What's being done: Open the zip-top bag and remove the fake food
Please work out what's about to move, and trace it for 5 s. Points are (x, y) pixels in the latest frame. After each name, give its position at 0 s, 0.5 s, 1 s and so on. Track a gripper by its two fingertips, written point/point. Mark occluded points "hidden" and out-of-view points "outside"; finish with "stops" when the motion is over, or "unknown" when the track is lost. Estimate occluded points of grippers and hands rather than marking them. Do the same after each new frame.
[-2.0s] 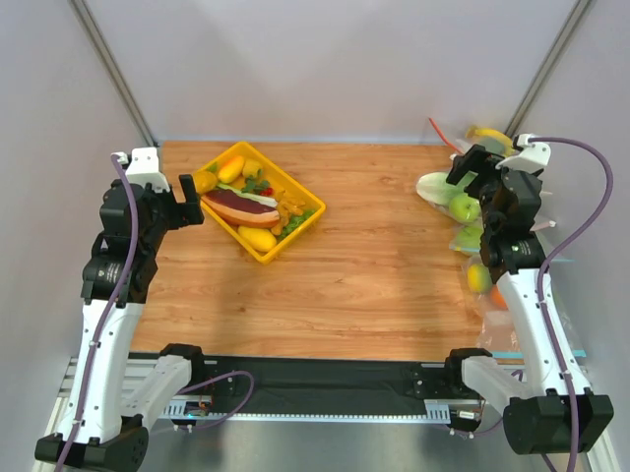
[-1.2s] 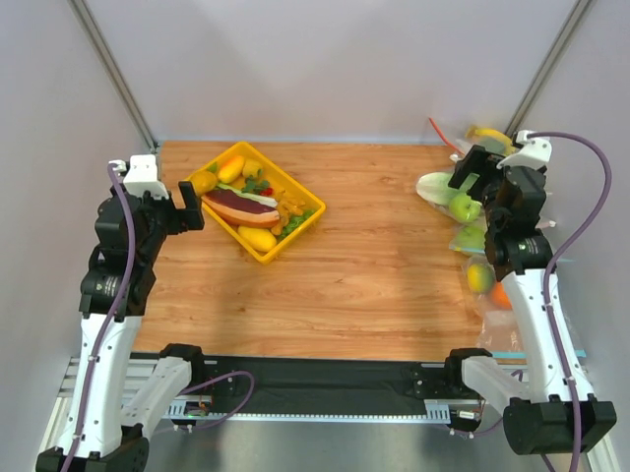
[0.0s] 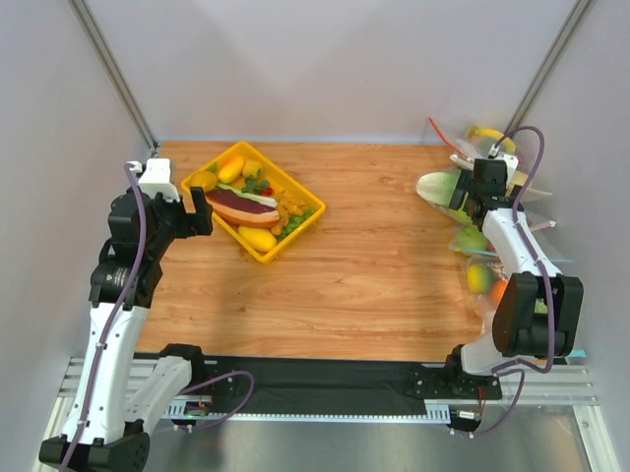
clear zip-top bag with pink zipper: (467, 200) (467, 202) (452, 188) (417, 190) (386, 195) (362, 202) (349, 211) (344, 219) (340, 219) (337, 211) (336, 209)
red toy lobster: hidden hidden hidden hidden (396, 207) (377, 214) (361, 224) (353, 231) (348, 230) (343, 219) (342, 217)
green toy apple: (465, 207) (467, 209) (446, 192) (407, 191) (371, 194) (346, 196) (334, 199) (330, 203) (328, 199) (326, 187) (326, 185)
green and white toy cabbage: (448, 189) (448, 190) (433, 179) (397, 179) (363, 182) (338, 185) (329, 186) (331, 187) (334, 187) stops
robot's left gripper: (172, 205)/(210, 206) (176, 206)/(213, 207) (177, 207)/(214, 208) (189, 207)/(225, 209) (231, 210)/(263, 219) (294, 220)/(321, 228) (303, 216)/(330, 219) (308, 221)/(325, 222) (318, 220)/(318, 220) (315, 197)/(315, 197) (317, 191)/(317, 191)
robot's right gripper: (464, 204)/(499, 215) (479, 219)/(480, 219) (454, 192)/(454, 192) (402, 184)/(402, 184) (365, 191)/(365, 191) (335, 193)/(335, 193) (320, 201)/(320, 201) (313, 203)/(313, 203) (316, 197)/(330, 199) (350, 205)/(377, 197) (325, 230)/(347, 215)

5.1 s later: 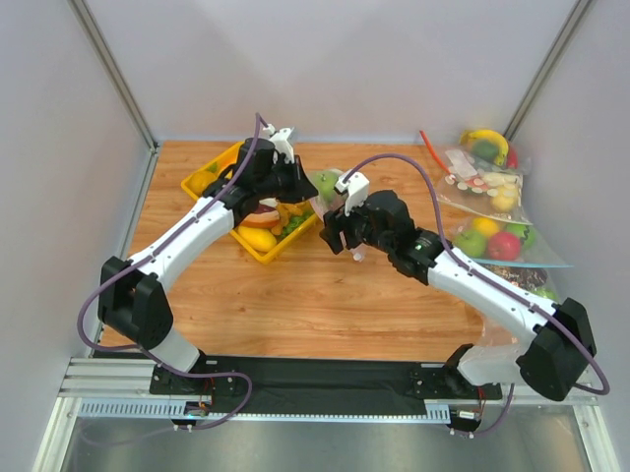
clear zip-top bag with pink zipper: (336, 209) (336, 203) (339, 195) (338, 198) (337, 205) (334, 220) (334, 241) (336, 255) (338, 259) (337, 262) (337, 265)
red toy lobster: (342, 217) hidden (350, 217) (336, 223) (333, 229) (327, 235) (321, 245) (319, 258) (317, 261) stops
green toy apple: (326, 185) (323, 181) (324, 181) hidden hidden hidden (363, 231) (365, 253) (367, 259) stops
green and white toy cabbage: (338, 189) (333, 184) hidden (346, 205) (346, 212) (344, 226) (343, 252) (342, 271) (340, 274) (340, 278) (340, 279)
robot's left gripper: (317, 192)/(317, 192) (316, 185)/(316, 185) (293, 157)/(315, 170) (302, 197)/(322, 214) (314, 194)/(333, 211) (325, 205)/(325, 205) (328, 217)/(328, 217) (329, 233)/(329, 233) (331, 234)/(331, 234) (326, 231)/(328, 237) (323, 226)/(326, 237)
robot's right gripper: (321, 233)/(341, 218) (334, 221)/(334, 221) (328, 186)/(328, 186) (329, 169)/(330, 169) (329, 172)/(330, 172) (328, 173)/(338, 175) (343, 176)/(372, 152) (330, 221)/(337, 195) (318, 241)/(323, 219) (323, 226)/(323, 226) (323, 227)/(323, 227)

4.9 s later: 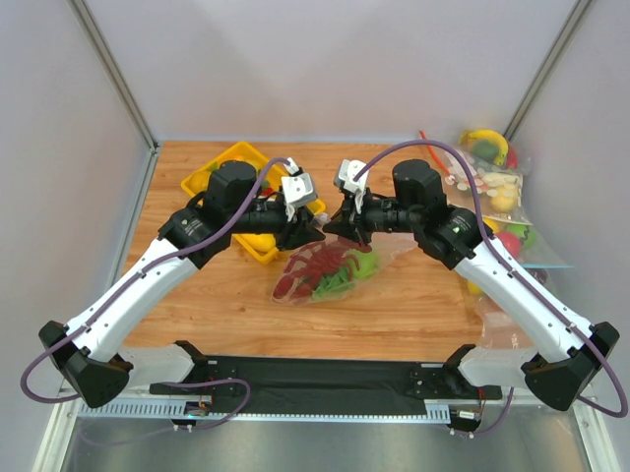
clear zip-top bag with pink zipper: (337, 265) (338, 266) (339, 267) (341, 268) (340, 268) (340, 267) (339, 267) (339, 267) (339, 267) (334, 258) (329, 251)
red toy lobster: (319, 265) (319, 267) (319, 268) (319, 269) (319, 269) (319, 268) (319, 268) (319, 268) (319, 268) (315, 261) (309, 251)
robot's left gripper: (323, 226)/(326, 237) (325, 234)/(325, 234) (325, 238)/(325, 238) (325, 237)/(325, 237) (325, 236)/(325, 236) (325, 236)/(325, 236) (325, 236)/(325, 236) (326, 231)/(327, 239) (328, 235)/(328, 235) (321, 223)/(321, 223) (309, 210)/(309, 210)
robot's right gripper: (323, 227)/(323, 227) (324, 230)/(324, 229) (325, 235)/(334, 211) (328, 232)/(337, 206) (319, 233)/(326, 210) (319, 228)/(322, 217) (320, 222)/(320, 221) (320, 222)/(320, 221) (321, 223)/(321, 223) (323, 219)/(323, 218) (328, 218)/(328, 217)

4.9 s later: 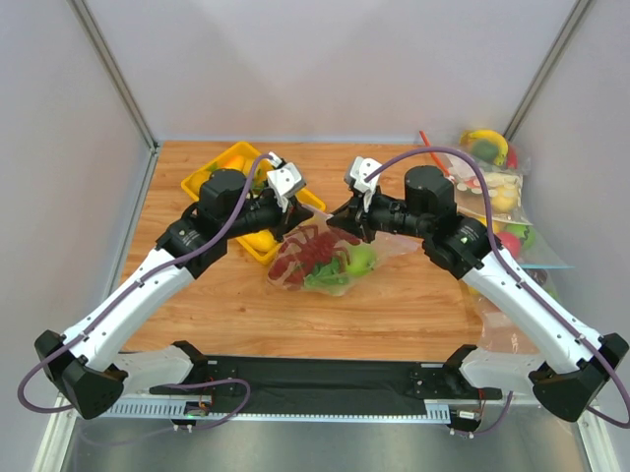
clear zip-top bag with pink zipper: (330, 252) (323, 244) (308, 235) (298, 236) (297, 247) (311, 262) (311, 263) (311, 264) (311, 264) (309, 264) (306, 259)
red toy lobster: (310, 253) (304, 239) (290, 232) (279, 237) (278, 245) (300, 250) (297, 251) (296, 251) (295, 251) (292, 250) (288, 245)
green toy apple: (359, 260) (347, 262) (337, 245) (327, 246) (322, 262) (327, 286) (325, 289) (325, 289) (323, 289) (322, 289) (317, 288)
green and white toy cabbage: (333, 274) (328, 274) (325, 265) (313, 271) (309, 282) (322, 291) stops
robot's left gripper: (312, 212)/(312, 212) (286, 199)/(286, 199) (256, 195)/(256, 195) (246, 195)/(246, 195) (248, 201)/(248, 201) (278, 209)/(278, 209) (278, 210)/(278, 210) (277, 208)/(277, 208) (277, 209)/(277, 209) (275, 210)/(275, 210) (261, 207)/(273, 213)
robot's right gripper: (327, 218)/(328, 217) (331, 220)/(332, 219) (336, 215)/(337, 214) (344, 213)/(344, 212) (341, 222)/(352, 204) (332, 209)/(343, 189) (312, 224)/(319, 205) (289, 239)/(295, 222) (287, 236)/(291, 227) (290, 237)/(290, 237) (286, 228)/(286, 228)

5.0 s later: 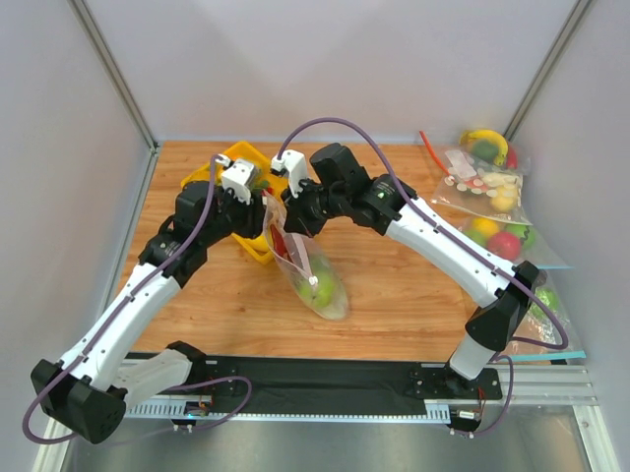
clear zip-top bag with pink zipper: (306, 259) (305, 257) (304, 257) (303, 258) (302, 259) (308, 252) (332, 227) (340, 216) (339, 230) (338, 235) (341, 236)
red toy lobster: (287, 245) (287, 242) (286, 242) (287, 243) (287, 242) (294, 237) (323, 222) (322, 211) (314, 227) (312, 235) (316, 238)
green toy apple: (317, 288) (315, 288) (313, 288) (313, 288) (313, 288) (318, 283) (339, 256) (352, 234) (349, 245) (348, 250) (353, 250)
green and white toy cabbage: (324, 288) (323, 287) (322, 287) (321, 288) (321, 288) (324, 285) (342, 264) (362, 223) (365, 230) stops
robot's left gripper: (260, 208)/(272, 214) (246, 210)/(265, 212) (270, 216)/(274, 216) (277, 215)/(277, 215) (278, 214)/(278, 214) (278, 210)/(278, 210) (310, 181)/(310, 181) (299, 205)/(299, 205) (265, 217)/(277, 218) (292, 223)/(302, 224) (281, 232)/(293, 233)
robot's right gripper: (286, 227)/(287, 227) (288, 224)/(288, 224) (288, 224)/(289, 223) (279, 224)/(294, 208) (282, 230)/(296, 218) (302, 221)/(302, 221) (363, 176)/(363, 176) (341, 187)/(341, 187) (317, 201)/(317, 201) (312, 206)/(312, 205) (311, 207)/(312, 207)

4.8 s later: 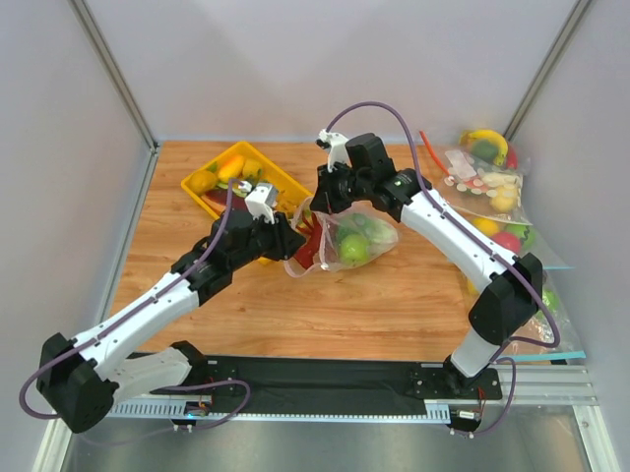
clear zip-top bag with pink zipper: (341, 236) (341, 235) (341, 235) (341, 236) (335, 232) (331, 230) (339, 236) (351, 237) (362, 233) (374, 229) (384, 227)
green toy apple: (353, 250) (351, 250) (350, 250) (349, 251) (342, 244) (341, 241) (348, 248) (352, 254) (353, 253) (362, 251) (374, 247)
green and white toy cabbage: (368, 231) (368, 231) (368, 231) (367, 231) (361, 221) (357, 219) (368, 228) (380, 236) (386, 236) (397, 235) (411, 235)
robot's left gripper: (294, 235)/(304, 237) (279, 234)/(291, 234) (288, 249)/(300, 249) (288, 251)/(303, 250) (305, 242)/(305, 242) (301, 242)/(301, 242) (292, 239)/(292, 239) (291, 246)/(291, 246) (285, 248)/(285, 248) (284, 247)/(284, 247) (274, 242)/(274, 242)
robot's right gripper: (312, 206)/(312, 206) (310, 207)/(310, 207) (308, 206)/(308, 206) (304, 208)/(304, 208) (300, 212)/(301, 212) (306, 214)/(306, 214) (315, 216)/(315, 216) (329, 213)/(329, 213) (344, 209)/(344, 209) (361, 207)/(361, 207) (376, 203)/(376, 203)

